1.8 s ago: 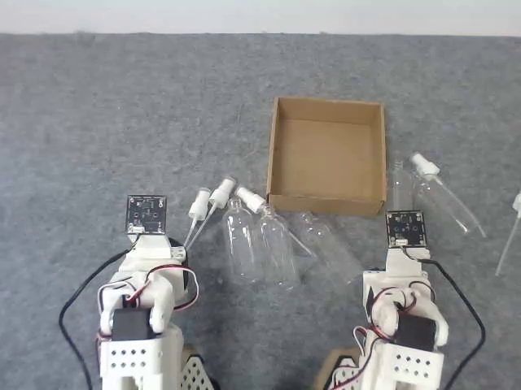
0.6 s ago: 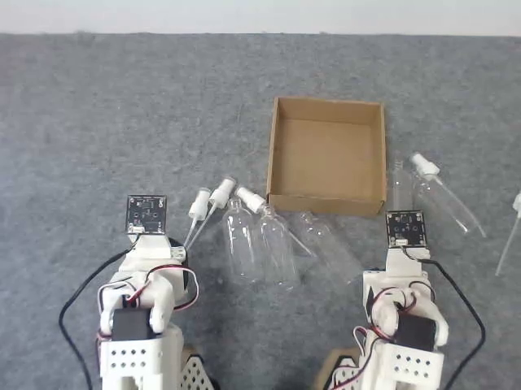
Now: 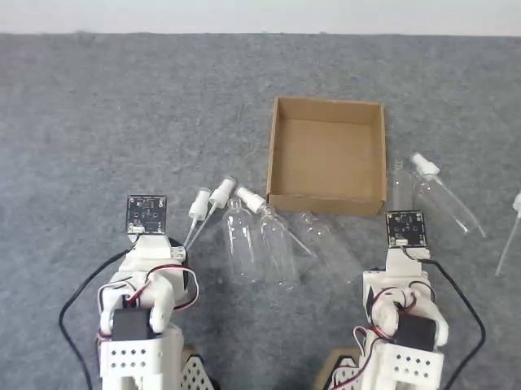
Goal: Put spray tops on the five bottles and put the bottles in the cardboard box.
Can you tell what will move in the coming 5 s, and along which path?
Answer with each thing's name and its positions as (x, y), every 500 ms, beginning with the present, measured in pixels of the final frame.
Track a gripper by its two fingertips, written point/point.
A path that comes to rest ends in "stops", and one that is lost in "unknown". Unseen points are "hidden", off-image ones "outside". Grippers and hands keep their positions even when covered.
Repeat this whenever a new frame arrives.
clear plastic bottle: (331, 248) (331, 248) (329, 247) (319, 245) (321, 241) stops
right gripper: (388, 275)/(380, 275) (388, 275)/(380, 275) (385, 274)/(376, 274) (371, 267)/(362, 269) (382, 254)/(374, 257) (419, 229)/(410, 232) (447, 198)/(438, 202) (454, 212)/(445, 215) (461, 225)/(451, 228) (463, 227)/(452, 230) (444, 181)/(431, 187)

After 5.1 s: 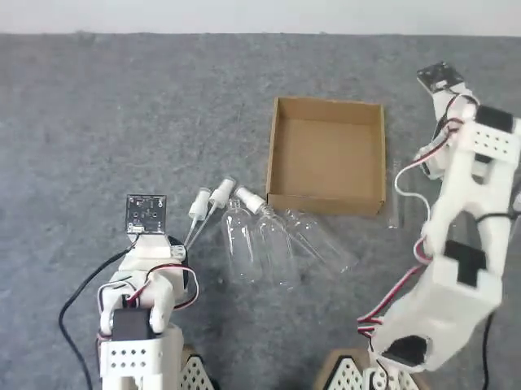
white spray top with tube: (444, 179) hidden hidden hidden hidden hidden (191, 211) stops
right gripper: (440, 171)/(427, 179) (437, 163)/(424, 171) (453, 159)/(440, 165) (413, 119)/(398, 120) (278, 149)/(263, 153) (212, 177)/(198, 179) (221, 174)/(205, 178) (347, 145)/(326, 150) (516, 182)/(499, 185) outside outside

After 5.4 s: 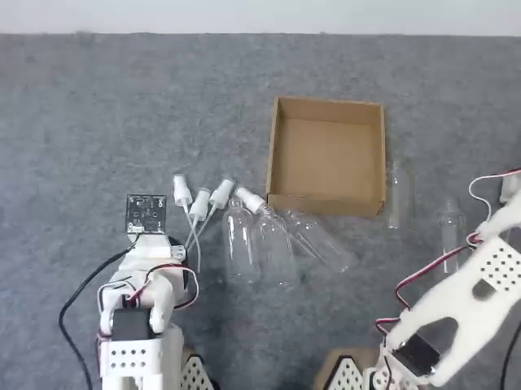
white spray top with tube: hidden hidden hidden (298, 193) (288, 189) (257, 197) (218, 213) (210, 224) (211, 233) (212, 242) (212, 242)
right gripper: (519, 206)/(511, 202) outside (464, 164)/(449, 167) (353, 165)/(339, 169) (287, 159)/(273, 164) (260, 164)/(246, 168) (228, 181)/(213, 182) (244, 180)/(228, 182) (273, 174)/(255, 177) (302, 168)/(282, 173) (340, 185)/(320, 191)

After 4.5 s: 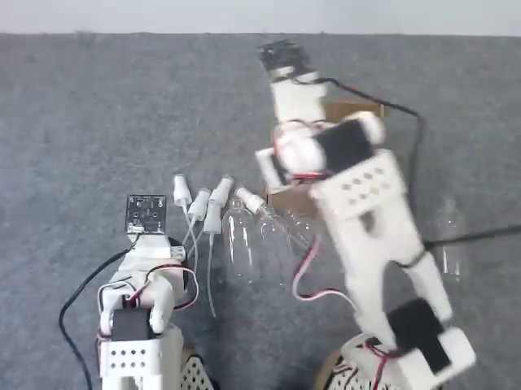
left gripper: (160, 249)/(168, 249) (160, 249)/(168, 249) (160, 249)/(168, 249) (160, 249)/(168, 249) (160, 249)/(168, 249) (160, 249)/(168, 249) (160, 249)/(168, 249) (154, 259)/(162, 262) (140, 241)/(149, 245) (150, 199)/(166, 202) (164, 185)/(185, 187)
right gripper: (302, 168)/(282, 173) (340, 185)/(320, 191) (377, 202)/(358, 210) (415, 219)/(396, 228) (465, 219)/(444, 223) (469, 227)/(449, 229) (465, 228)/(444, 231) (464, 225)/(436, 229) (467, 223)/(437, 231) stops

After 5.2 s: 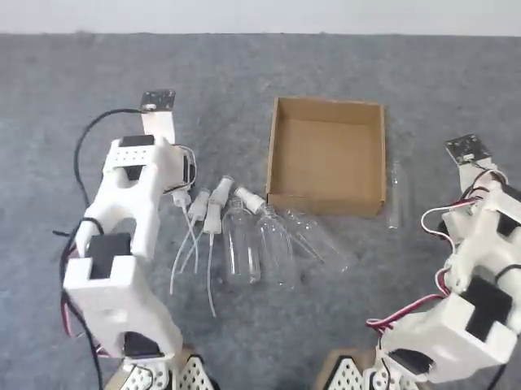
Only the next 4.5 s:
white spray top with tube: (188, 211) (168, 216) (162, 228) hidden hidden hidden hidden hidden hidden (106, 185)
left gripper: (166, 188)/(187, 189) (164, 189)/(180, 190) (159, 199)/(175, 201) (160, 212)/(175, 215) (162, 222)/(177, 224) (165, 231)/(180, 234) (166, 235)/(181, 238) (166, 235)/(181, 238) (143, 207)/(161, 208) (105, 161)/(128, 157)
right gripper: (470, 223)/(440, 232) (470, 223)/(440, 232) (470, 223)/(440, 232) (472, 224)/(442, 233) (474, 225)/(446, 234) (477, 226)/(450, 235) (475, 231)/(448, 240) (471, 242)/(445, 249) (417, 233)/(392, 244) (327, 211)/(306, 228)

